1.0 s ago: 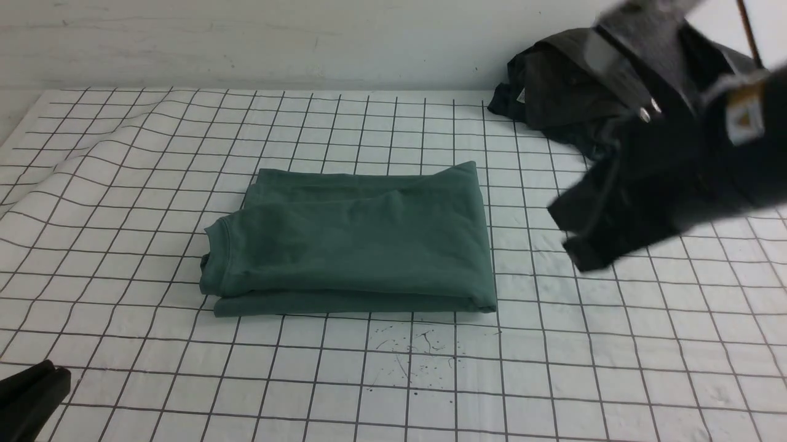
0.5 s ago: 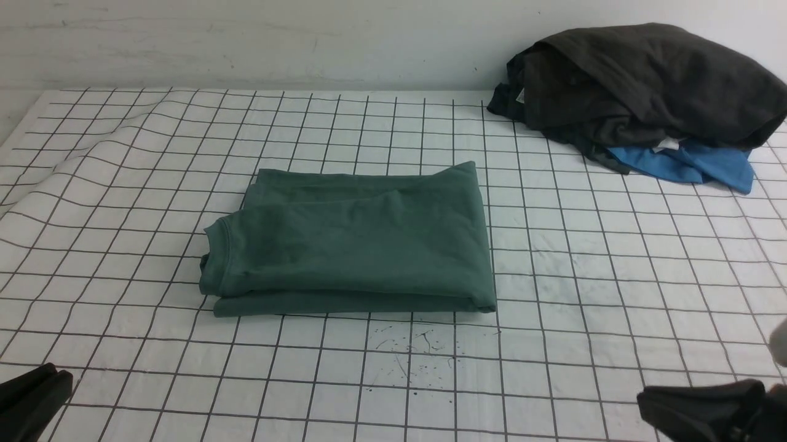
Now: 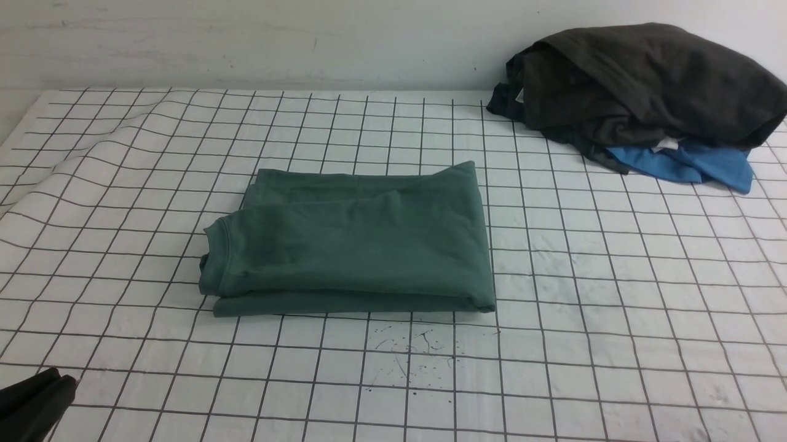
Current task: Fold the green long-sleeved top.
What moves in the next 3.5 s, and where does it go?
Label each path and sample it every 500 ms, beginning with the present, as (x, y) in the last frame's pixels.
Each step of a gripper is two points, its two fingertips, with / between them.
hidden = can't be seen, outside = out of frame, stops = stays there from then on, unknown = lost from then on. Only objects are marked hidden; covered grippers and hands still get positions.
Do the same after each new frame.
robot's left gripper: (61, 389)/(66, 392) (65, 395)/(70, 398) (71, 400)/(75, 402) (62, 420)/(67, 423) outside stops

